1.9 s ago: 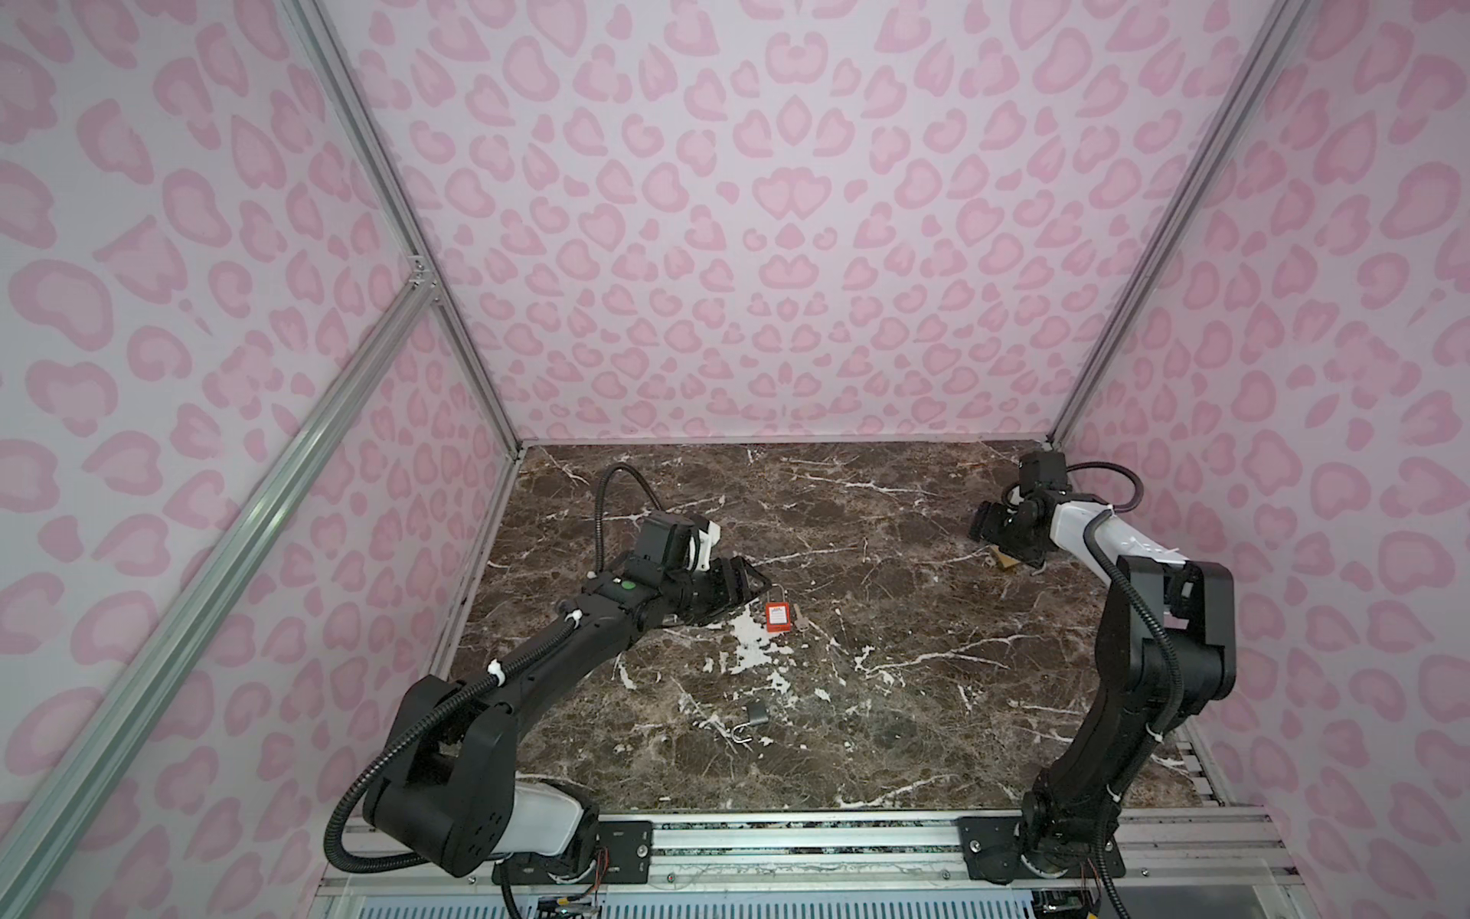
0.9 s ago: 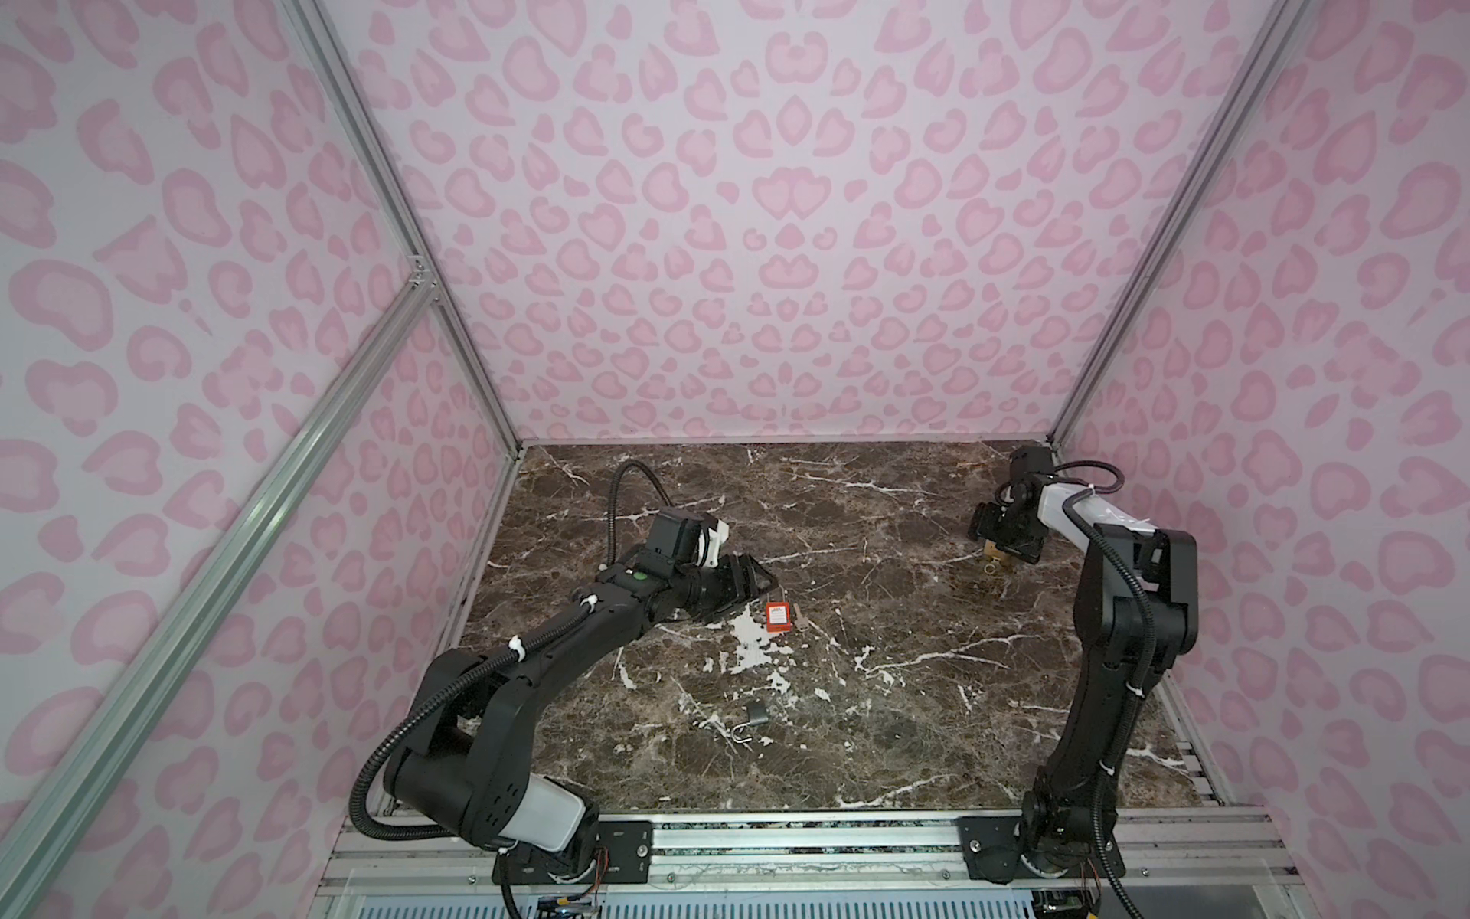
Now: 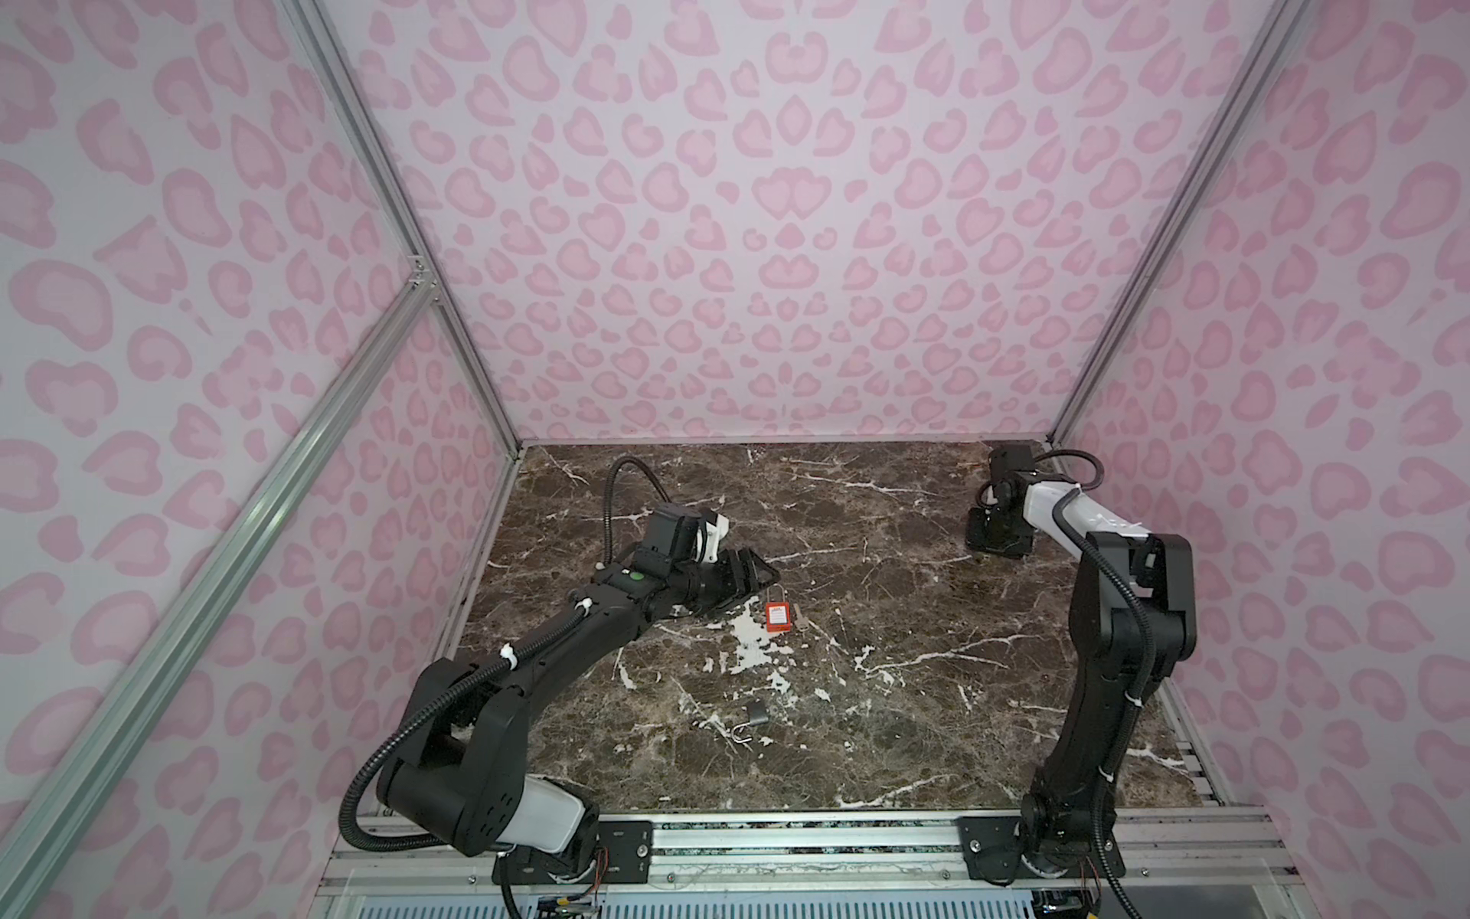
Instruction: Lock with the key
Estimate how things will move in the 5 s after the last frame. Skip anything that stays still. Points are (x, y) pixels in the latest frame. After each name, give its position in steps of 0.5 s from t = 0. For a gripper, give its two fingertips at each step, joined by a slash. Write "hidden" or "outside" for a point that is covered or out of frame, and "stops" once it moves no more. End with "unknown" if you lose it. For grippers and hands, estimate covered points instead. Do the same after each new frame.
brass padlock: hidden hidden hidden (792, 580) (776, 574) (760, 569) (748, 560) (740, 547) (731, 534) (726, 499) (717, 485)
small silver key: hidden hidden hidden hidden hidden hidden hidden hidden (749, 549) (749, 517) (742, 501)
robot's left gripper: (751, 593)/(779, 577) (747, 597)/(773, 578) (741, 585)/(765, 567) (736, 581)/(757, 563) (739, 580)/(756, 565) (745, 576)/(751, 571) (745, 571)/(749, 567) (738, 566)/(742, 562) (727, 551)/(732, 547) (721, 493)/(725, 492) (709, 476)/(711, 475)
robot's right gripper: (973, 546)/(997, 551) (924, 536)/(947, 538) (848, 554)/(870, 549) (776, 587)/(794, 571) (747, 594)/(763, 574) (738, 596)/(752, 576) (737, 596)/(753, 573) (730, 596)/(755, 558) (763, 570)/(794, 535) (800, 505)/(813, 503) (748, 499)/(750, 500)

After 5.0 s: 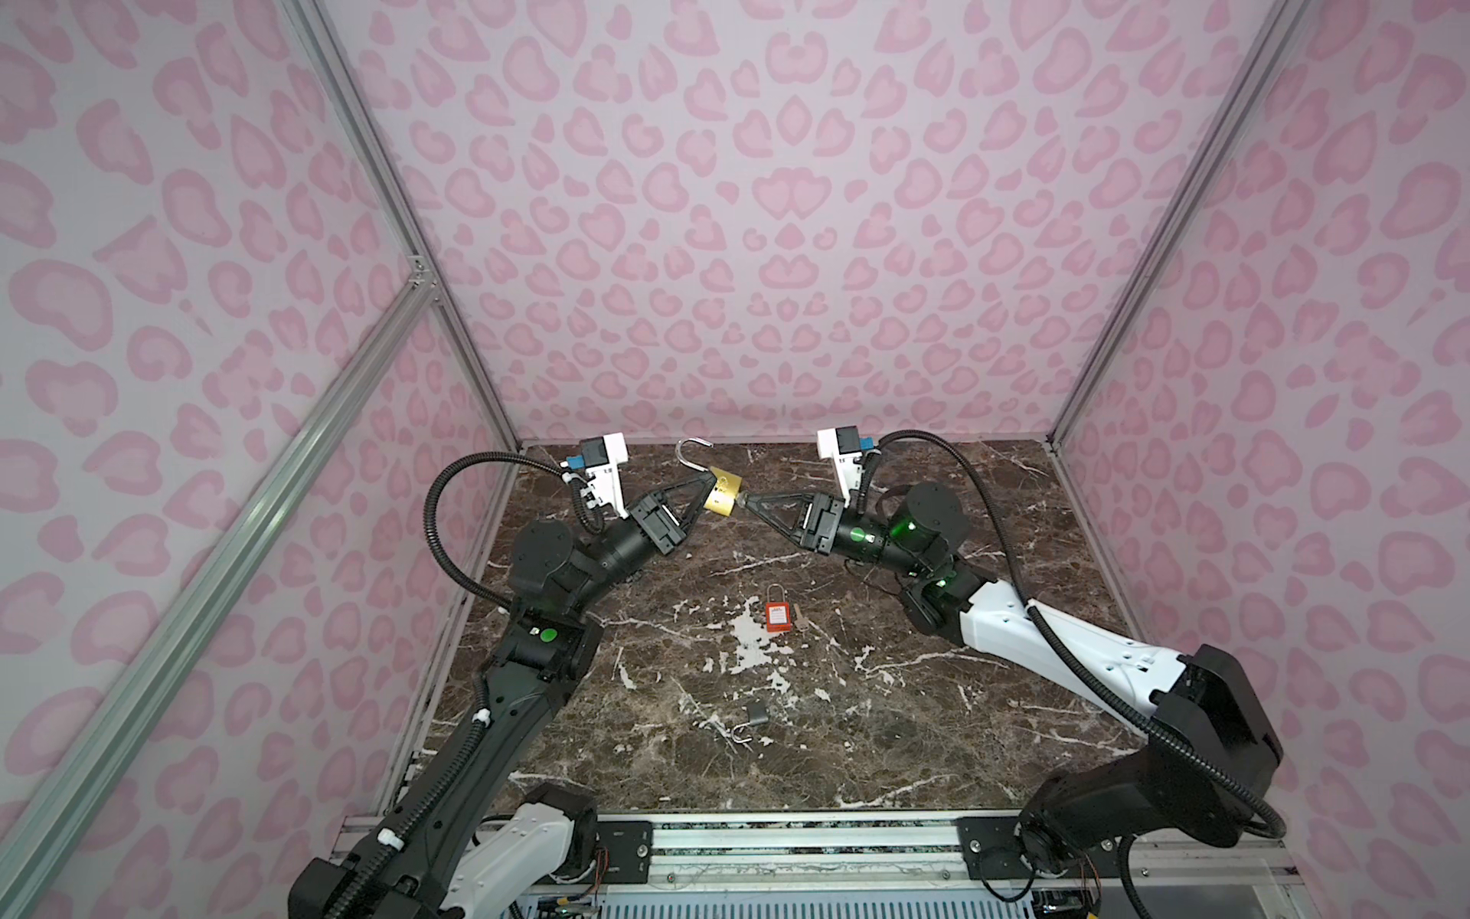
brass padlock: (717, 485) (719, 482) (720, 488) (727, 496) (738, 515) (734, 545) (738, 540) (744, 526) (749, 524) stops
small silver key: (742, 501) (746, 499) (746, 503) (755, 510) (767, 527) (767, 551) (771, 544) (776, 528) (781, 526) stops
robot's left gripper: (709, 476)/(711, 475) (713, 474)/(716, 473) (714, 478)/(716, 478) (701, 485)/(710, 481) (697, 493)/(708, 488) (713, 499)/(722, 493) (720, 507)/(729, 501) (725, 515)/(733, 511) (725, 513)/(729, 511) stops
robot's right gripper: (748, 499)/(750, 500) (730, 495)/(729, 498) (724, 494)/(723, 495) (733, 501)/(733, 501) (749, 540)/(752, 540) (741, 557)/(743, 556) (752, 539)/(753, 538) (754, 528)/(755, 528) (759, 526)/(760, 525) (764, 523)/(765, 523) (765, 515)/(765, 516)

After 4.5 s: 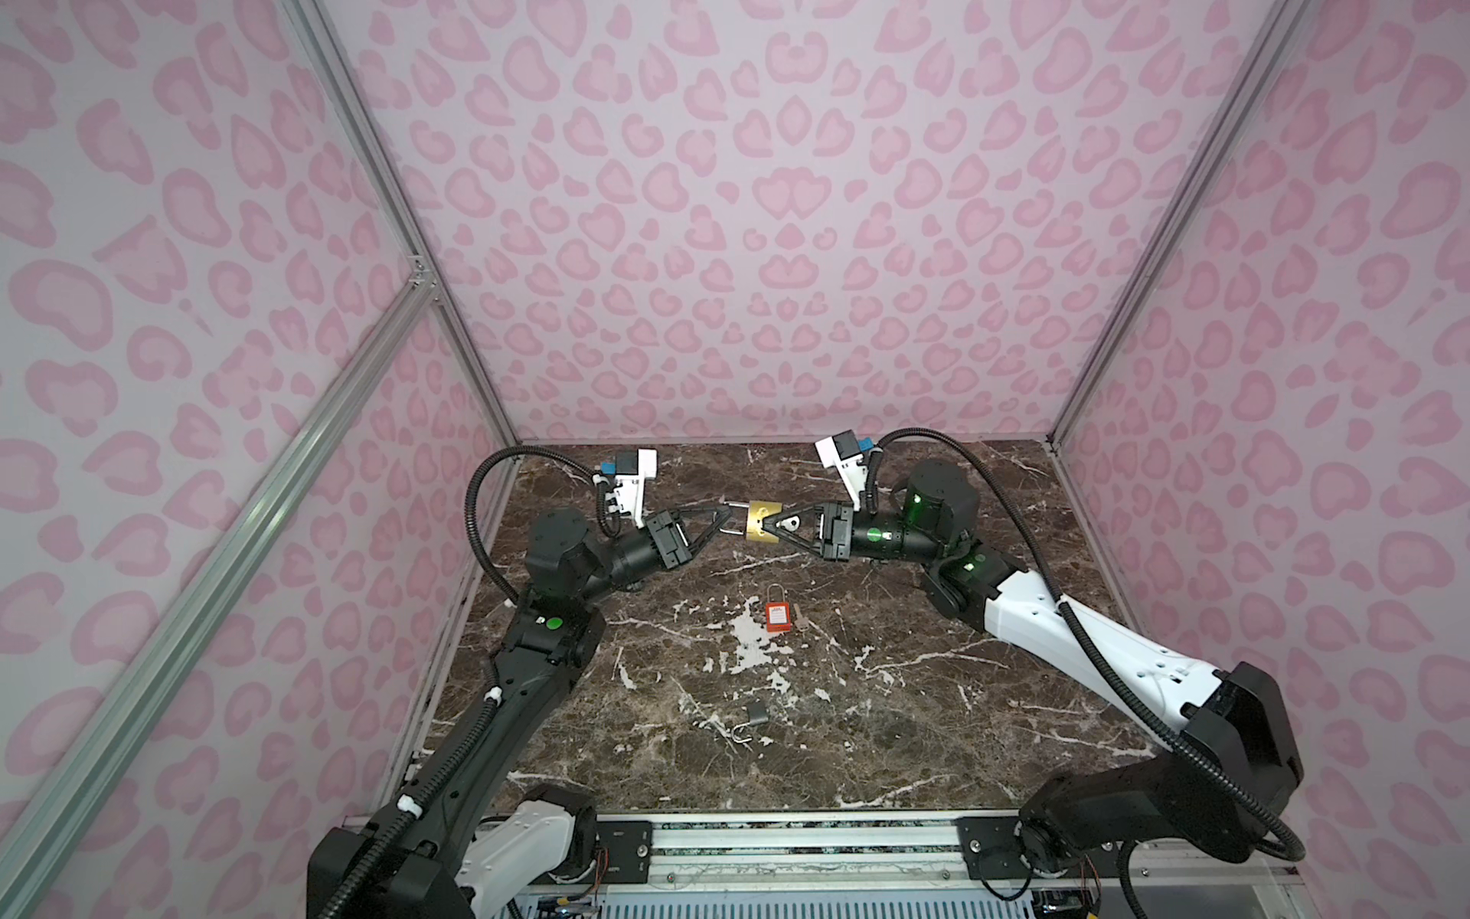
brass padlock: (753, 522) (753, 513) (748, 507) (751, 505) (760, 504) (767, 501) (771, 503) (774, 505) (772, 502) (769, 488) (773, 486)
small silver key: (786, 524) (786, 517) (780, 512) (783, 509) (792, 505) (799, 501) (803, 503) (806, 505) (803, 503) (798, 491) (803, 488)
robot's left gripper: (726, 509)/(728, 509) (728, 504)/(729, 504) (729, 498)/(731, 498) (728, 501)/(729, 501) (725, 479)/(726, 480) (742, 507)/(747, 507) (734, 506)/(738, 507) (734, 506)/(735, 506) (740, 505)/(741, 505) (740, 496)/(741, 496) (742, 493)/(742, 493)
robot's right gripper: (764, 523)/(765, 523) (765, 515)/(765, 516) (755, 512)/(755, 512) (763, 506)/(762, 507) (751, 491)/(750, 491) (779, 498)/(778, 498) (784, 501)/(783, 500) (785, 505)/(784, 504) (780, 504)/(779, 504) (775, 494)/(774, 494) (776, 486)/(776, 486)

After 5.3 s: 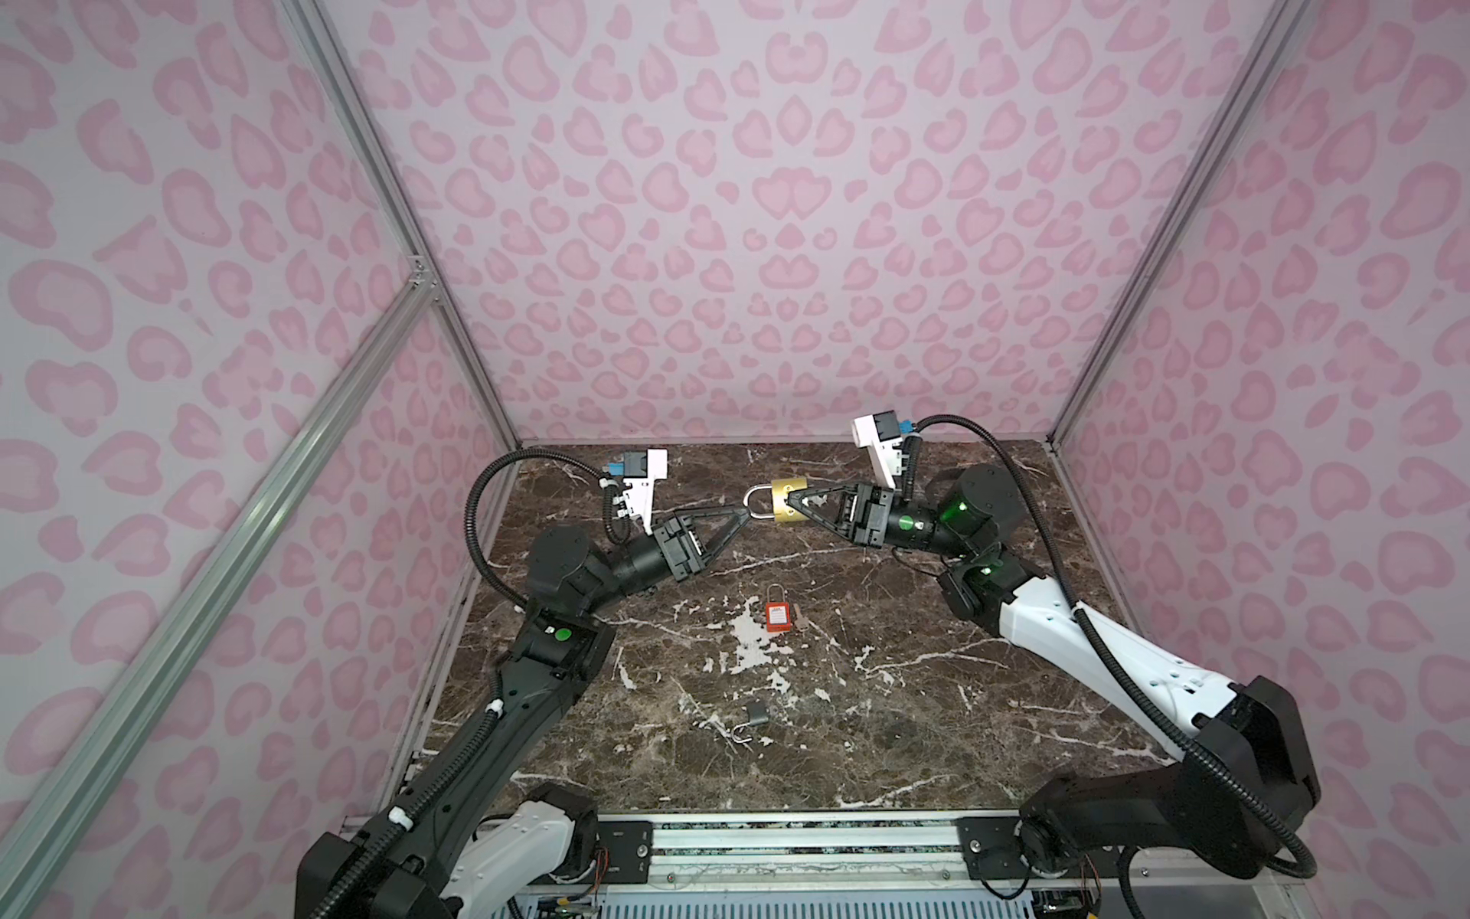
brass padlock: (781, 501) (763, 517) (765, 517) (765, 517) (765, 517) (765, 517) (765, 517) (765, 517) (765, 517) (763, 532) (775, 574)
small silver key: (811, 501) (792, 512) (797, 512) (797, 512) (797, 512) (797, 514) (799, 514) (803, 511) (808, 508) (825, 508) (862, 519)
robot's left gripper: (743, 510)/(749, 512) (750, 515)/(750, 516) (751, 515)/(752, 516) (750, 516)/(751, 516) (750, 516)/(751, 516) (750, 516)/(751, 516) (751, 517)/(752, 517) (753, 518)/(754, 518) (751, 516)/(752, 516) (751, 526)/(752, 526) (765, 571)/(767, 571)
robot's right gripper: (789, 498)/(788, 497) (770, 511)/(769, 511) (797, 502)/(792, 501) (806, 503)/(804, 502) (806, 502)/(805, 502) (798, 503)/(797, 503) (799, 505)/(799, 505) (810, 507)/(809, 507) (817, 499)/(817, 499) (836, 499)/(835, 499) (871, 507)/(871, 507)

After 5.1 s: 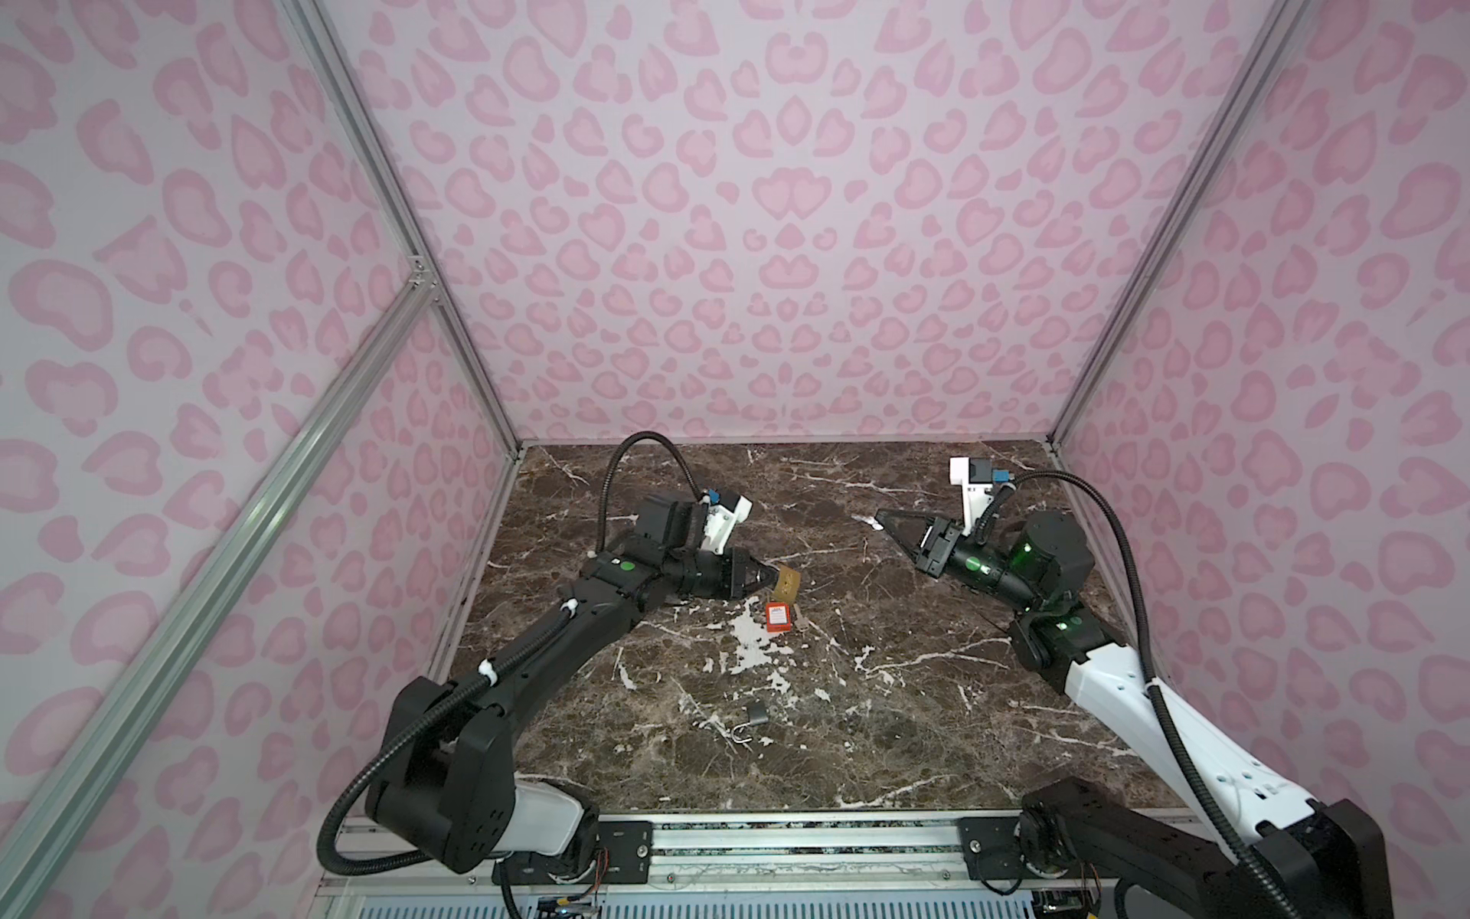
brass padlock: (779, 584) (820, 602) (843, 616) (836, 614) stops
small silver key: (871, 522) (905, 542) (916, 540) (915, 540) (914, 541) (915, 546) (918, 551) (921, 549) (938, 555) stops
robot's left gripper: (774, 577)/(776, 577) (817, 593)/(819, 593) (838, 606)/(840, 606) (831, 607)/(833, 607) (821, 597)/(827, 599) (816, 594)/(822, 596) (817, 590)/(827, 593) (803, 569)/(823, 575) (831, 572)/(853, 579) (840, 581)/(862, 588) (846, 588)/(869, 596)
robot's right gripper: (878, 513)/(879, 513) (917, 539)/(917, 539) (928, 535)/(928, 535) (926, 534)/(927, 534) (924, 535)/(925, 536) (924, 539)/(924, 539) (925, 551)/(926, 551) (930, 546)/(930, 547) (953, 550)/(953, 550) stops

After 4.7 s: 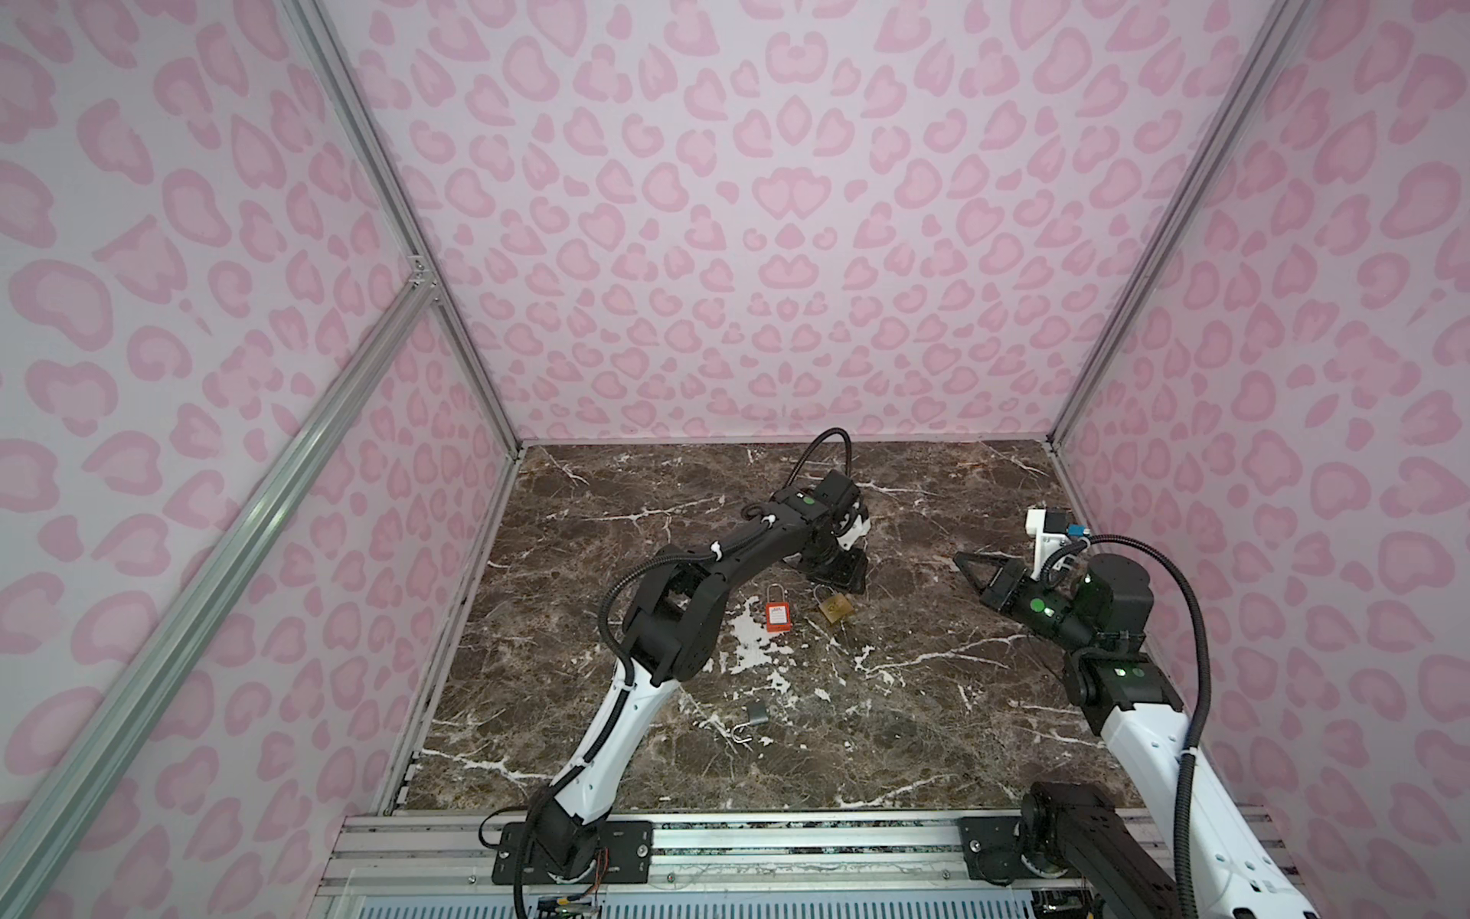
small silver key: (949, 558) (949, 558) (949, 558) (941, 572) (911, 600) (880, 609) (876, 603) (871, 602) hidden hidden hidden
robot's left gripper: (842, 585)/(865, 591) (847, 594)/(869, 601) (852, 599)/(874, 606) (855, 587)/(878, 595) (810, 581)/(836, 589) (751, 625)/(779, 628) (745, 630)/(773, 633) (748, 633)/(776, 635) (754, 637)/(781, 639) (759, 626)/(787, 627) (761, 624)/(788, 625)
robot's right gripper: (956, 556)/(957, 556) (956, 556)/(956, 556) (955, 557)/(955, 558) (954, 564)/(955, 565) (919, 603)/(920, 604) (873, 606)/(874, 607) (881, 599)/(882, 600) (876, 600)/(877, 601) (868, 606)/(869, 606) (870, 602)/(878, 614) (875, 602)/(884, 616)

